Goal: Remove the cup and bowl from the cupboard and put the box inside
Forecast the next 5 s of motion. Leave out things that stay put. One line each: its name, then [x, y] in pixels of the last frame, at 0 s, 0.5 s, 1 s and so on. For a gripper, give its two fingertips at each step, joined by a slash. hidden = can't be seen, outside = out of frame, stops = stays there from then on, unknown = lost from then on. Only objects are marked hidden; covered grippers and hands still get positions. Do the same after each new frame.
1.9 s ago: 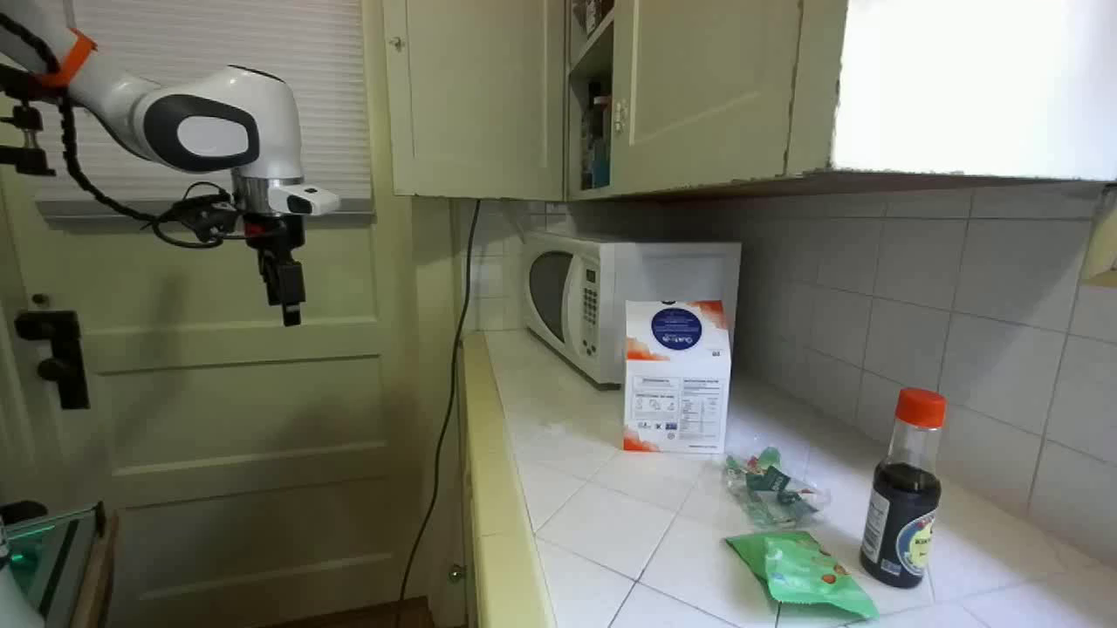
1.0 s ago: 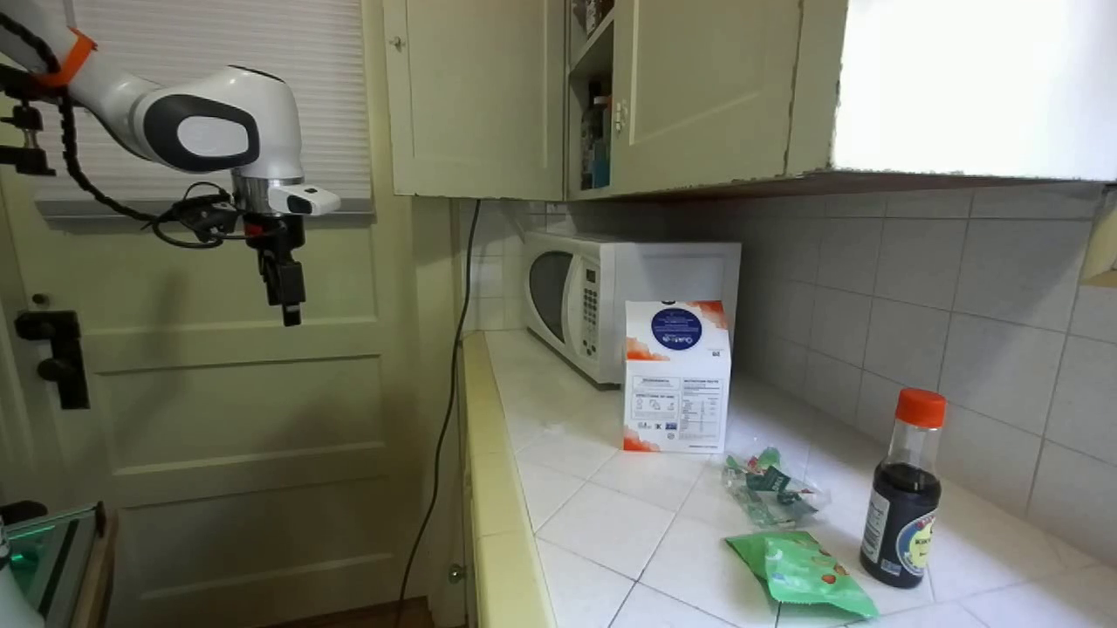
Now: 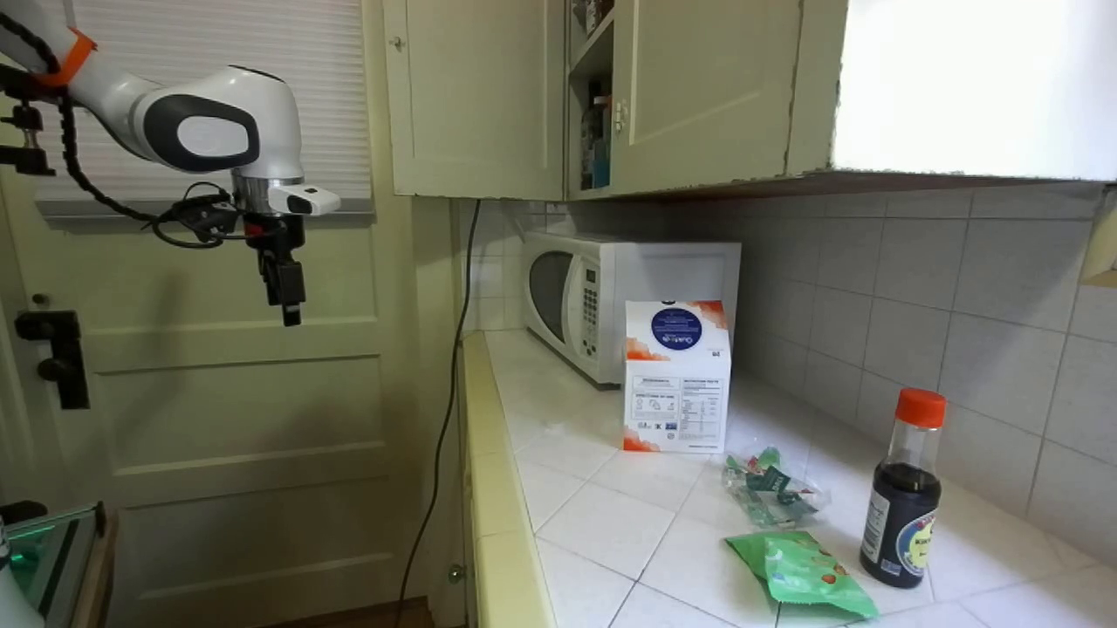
gripper: [294, 325]/[278, 307] [294, 325]/[278, 307] [331, 309]/[308, 297] [428, 247]/[394, 251] [507, 162]/[471, 184] [514, 158]/[478, 181] [556, 130]/[522, 164] [586, 136]/[558, 172] [596, 143]/[569, 178] [602, 154]/[577, 183] [600, 167]/[589, 179]

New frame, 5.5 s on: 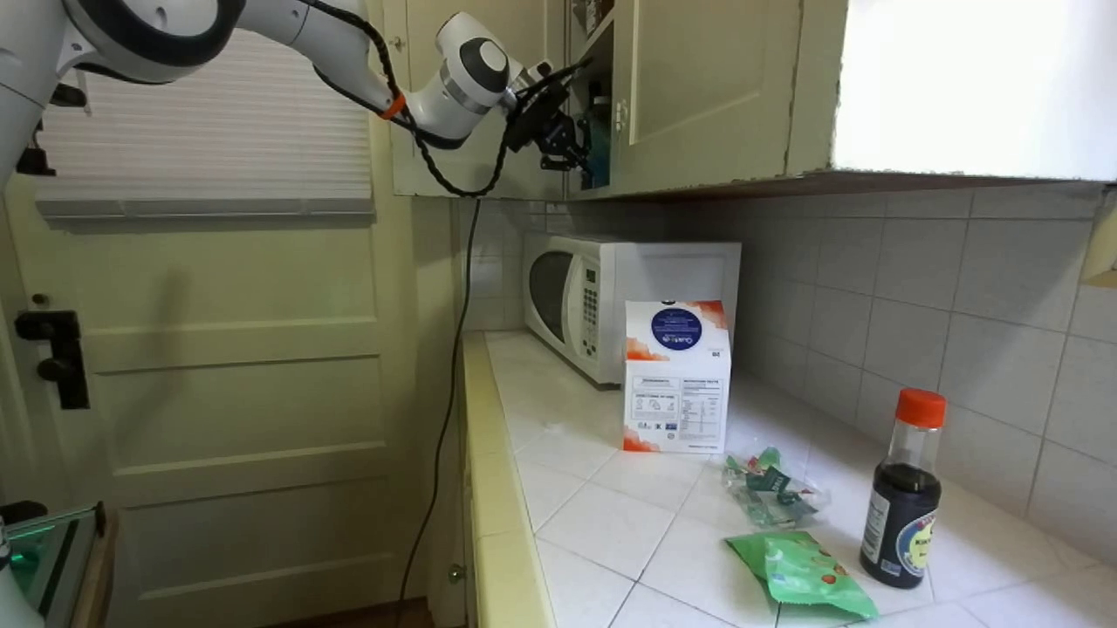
blue bowl: [611, 173] [595, 149] [572, 132] [553, 144] [530, 185] [511, 225] [508, 261] [506, 298] [509, 332] [520, 362] [531, 393]
translucent teal cup: [609, 141] [588, 119] [563, 104] [549, 112] [532, 149] [519, 185] [520, 218] [521, 251] [525, 281] [533, 308] [541, 335]
gripper: [595, 171]/[594, 173] [574, 150]/[573, 151] [550, 135]/[549, 136] [532, 144]/[530, 145] [509, 174]/[507, 175] [496, 220]/[495, 220] [506, 265]/[506, 266] [505, 304]/[504, 304] [503, 307]/[503, 307] [509, 351]/[509, 351] [517, 388]/[516, 389]

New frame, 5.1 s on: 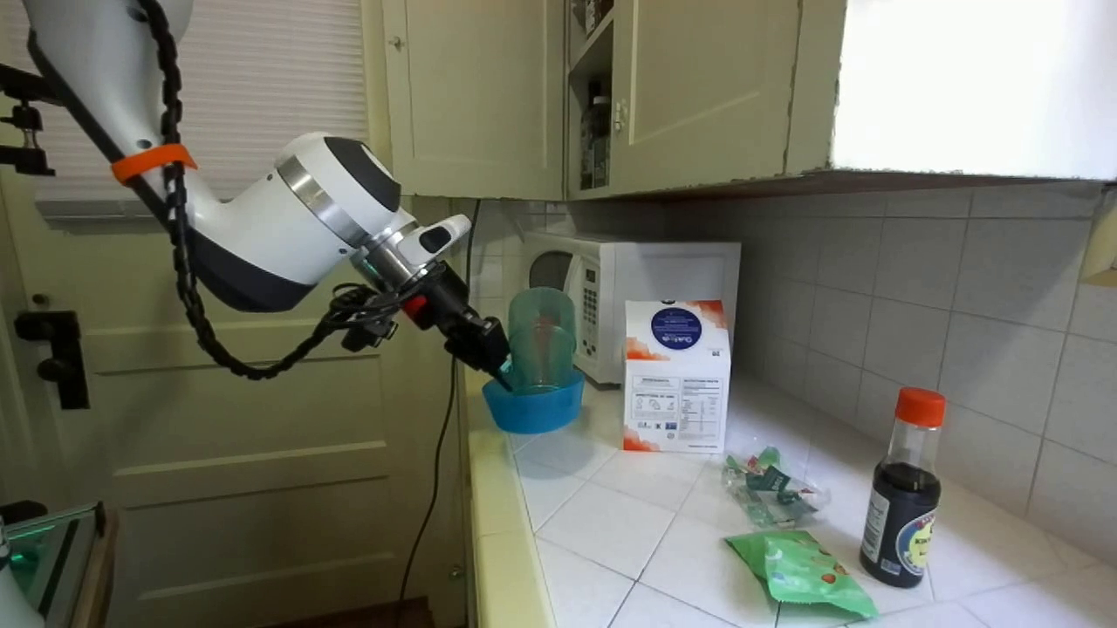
blue bowl: [534, 401] [542, 423] [555, 454] [592, 544] [631, 598] [655, 601] stops
translucent teal cup: [543, 342] [550, 361] [562, 388] [604, 469] [654, 529] [693, 540] [708, 548] stops
gripper: [517, 385]/[516, 385] [513, 398]/[512, 398] [530, 428]/[528, 428] [559, 511]/[557, 510] [607, 560]/[605, 558] [634, 559]/[613, 532] [653, 434]/[619, 416] [597, 365]/[560, 366] [600, 329]/[561, 338] [616, 326]/[571, 340] [661, 316]/[611, 344]

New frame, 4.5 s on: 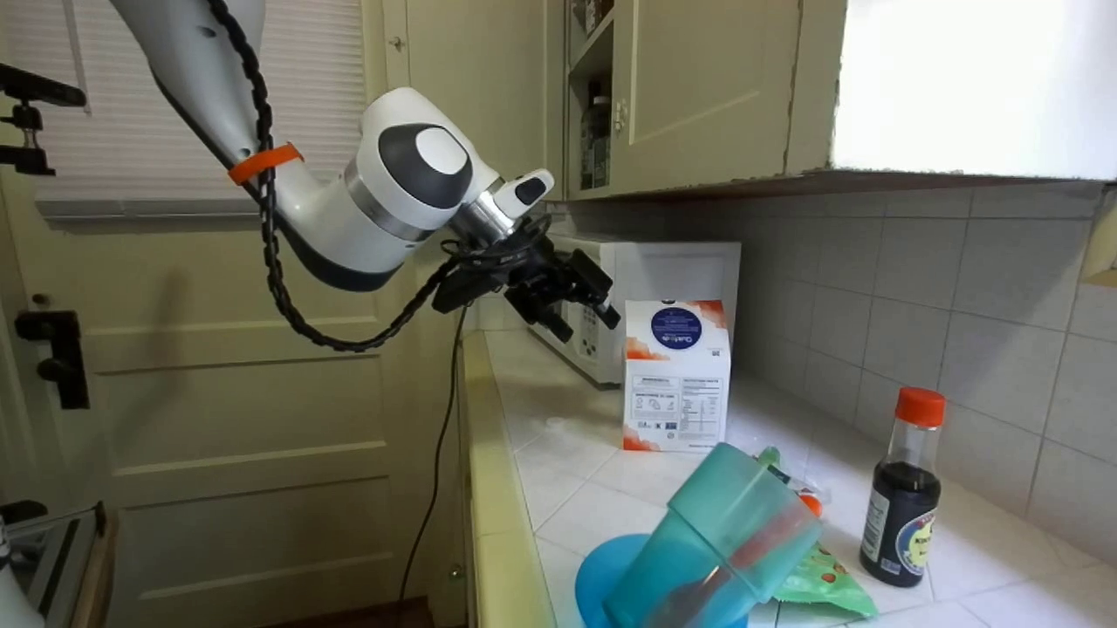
white and orange box: [675, 377] [675, 377] [675, 377] [675, 377] [675, 377] [676, 377] [679, 380] [683, 382] [682, 385] [668, 375] [634, 330]
gripper: [614, 324]/[570, 338] [657, 321]/[607, 348] [667, 298]/[617, 331] [615, 330]/[565, 357] [609, 308]/[562, 339] [615, 324]/[570, 355] [638, 331]/[592, 362] [638, 346]/[611, 364] [633, 351]/[625, 356] [613, 349]/[611, 350] [572, 305]/[570, 306]

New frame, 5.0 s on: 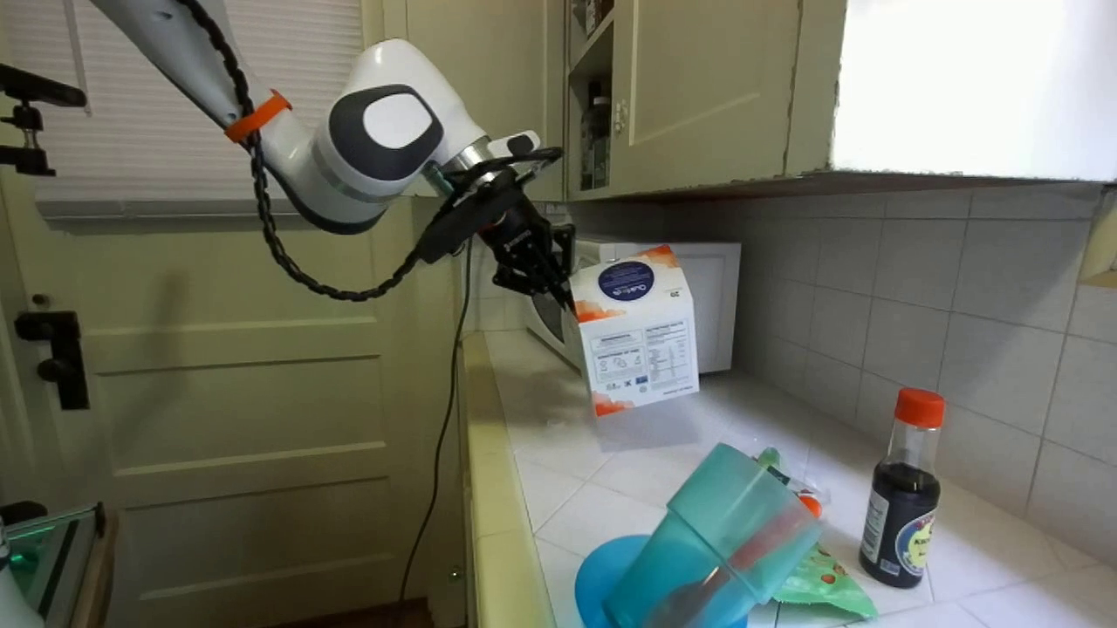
white and orange box: [634, 330] [568, 246] [514, 163] [528, 113] [531, 136] [535, 136] [539, 136] [546, 144] [567, 136] [575, 135] [582, 134]
gripper: [572, 305]/[570, 306] [479, 254]/[477, 255] [453, 134]/[451, 136] [476, 92]/[474, 94] [475, 123]/[473, 124] [470, 135]/[468, 136] [496, 116]/[494, 117] [504, 127]/[502, 128] [527, 119]/[525, 120] [535, 109]/[533, 110] [542, 116]/[541, 117]

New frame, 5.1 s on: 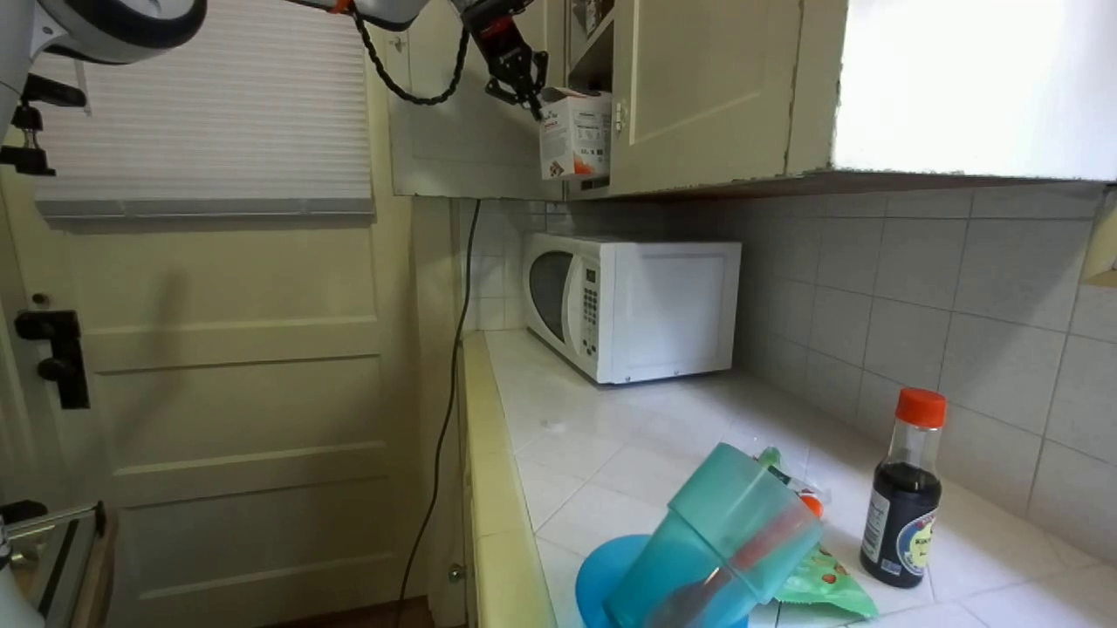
white and orange box: [583, 134] [597, 138] [604, 140] stops
gripper: [544, 117]/[542, 118] [565, 117]/[563, 118] [565, 131]/[564, 132] [576, 122]/[574, 125] [591, 100]/[569, 121] [588, 93]/[556, 124] [561, 108]/[529, 131] [540, 126]/[501, 139] [555, 127]/[511, 144] [561, 132]/[518, 150] [569, 146]/[530, 164]

